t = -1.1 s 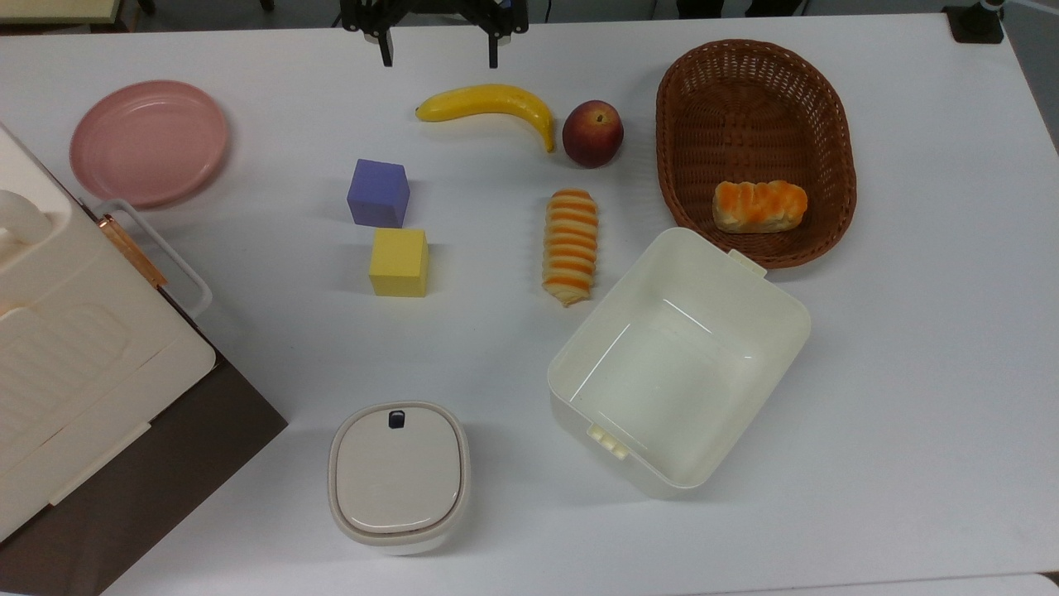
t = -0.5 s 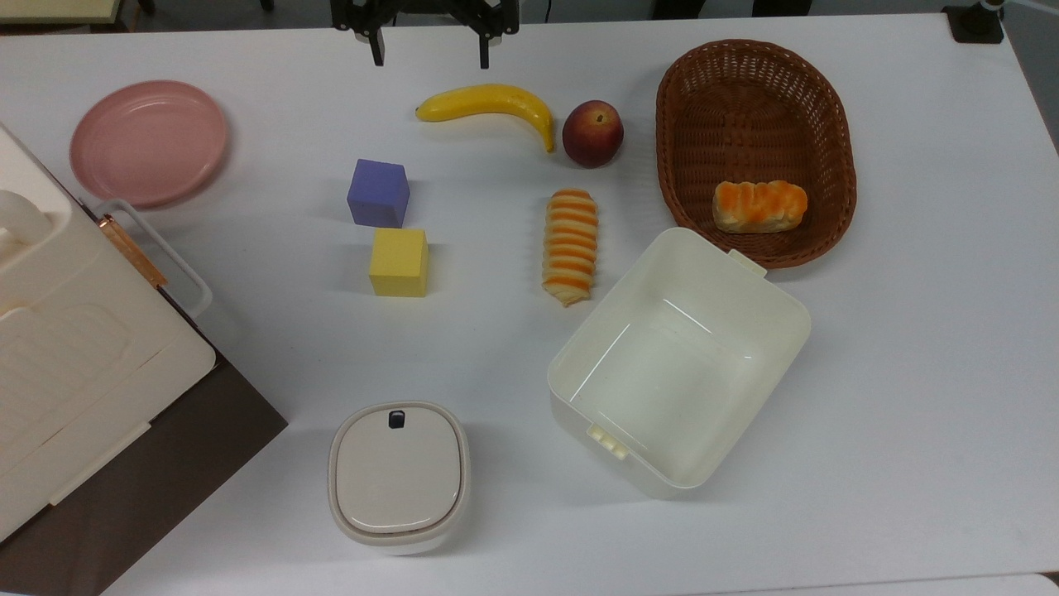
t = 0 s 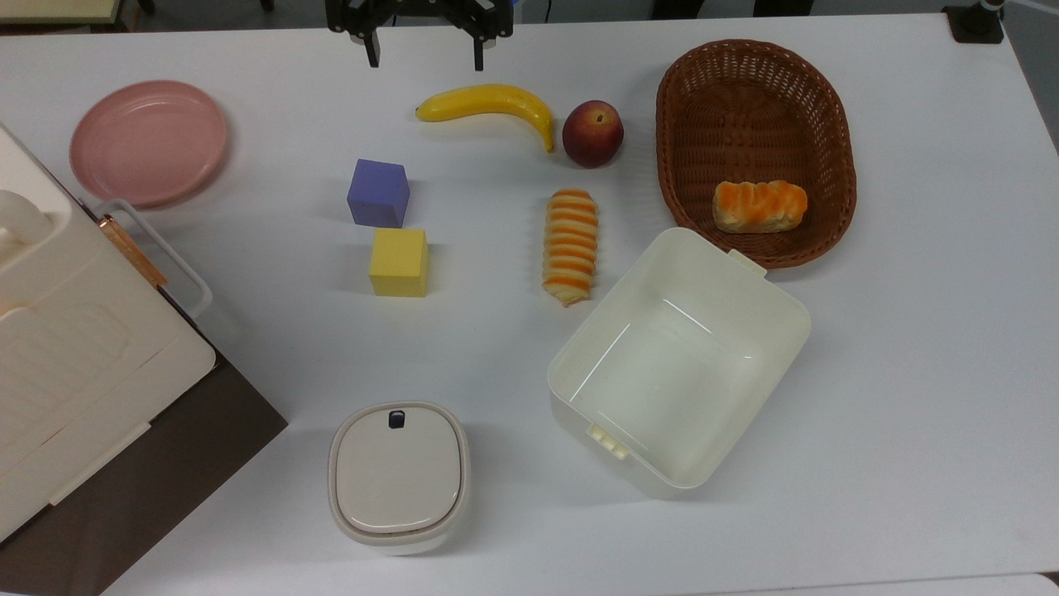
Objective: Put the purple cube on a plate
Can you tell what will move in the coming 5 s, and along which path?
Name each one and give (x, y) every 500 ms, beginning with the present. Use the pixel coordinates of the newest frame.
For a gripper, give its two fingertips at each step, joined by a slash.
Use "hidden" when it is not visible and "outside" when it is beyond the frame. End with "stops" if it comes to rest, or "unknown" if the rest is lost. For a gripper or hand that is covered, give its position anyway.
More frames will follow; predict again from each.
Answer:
purple cube: (379, 194) (379, 194) (379, 194) (379, 194) (379, 194) (379, 194) (378, 195) (372, 196) (309, 175) (228, 150) (186, 146)
gripper: (377, 59)/(473, 62) (381, 71)/(474, 73) (350, 104)/(436, 106) (320, 118)/(400, 121) (318, 120)/(394, 125) (327, 136)/(399, 140) (342, 183)/(410, 187) (357, 196)/(399, 199) (296, 171)/(340, 171) (210, 152)/(255, 151) (143, 126)/(187, 122)

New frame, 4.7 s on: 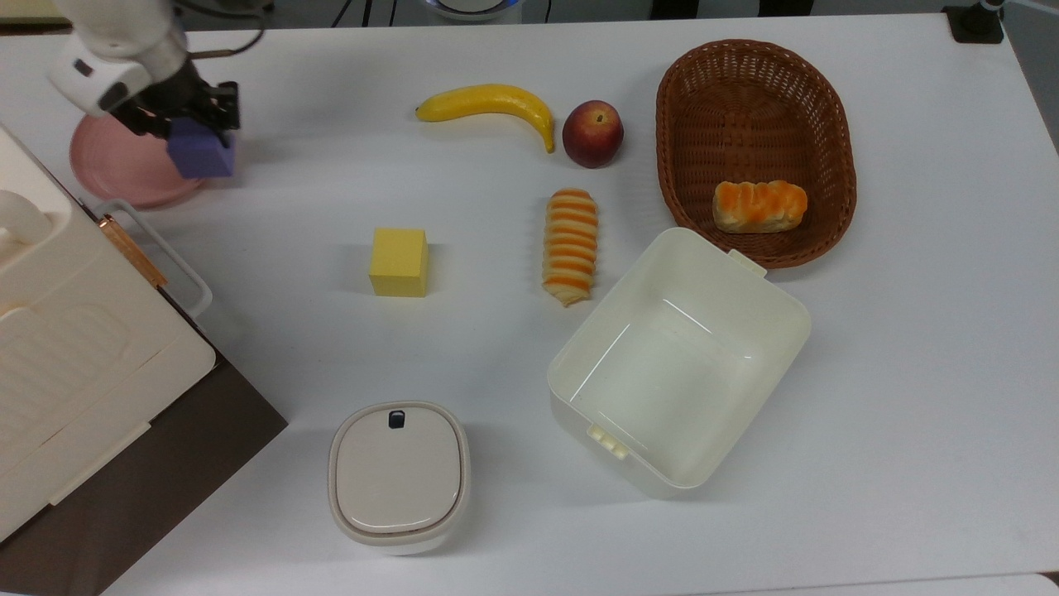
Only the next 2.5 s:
purple cube: (200, 146) (175, 146) (156, 146) stops
gripper: (180, 145)/(224, 142) (127, 122)/(172, 118) (99, 133)/(171, 127) (122, 141)/(200, 139) (267, 151)/(349, 155) (366, 82)/(457, 86)

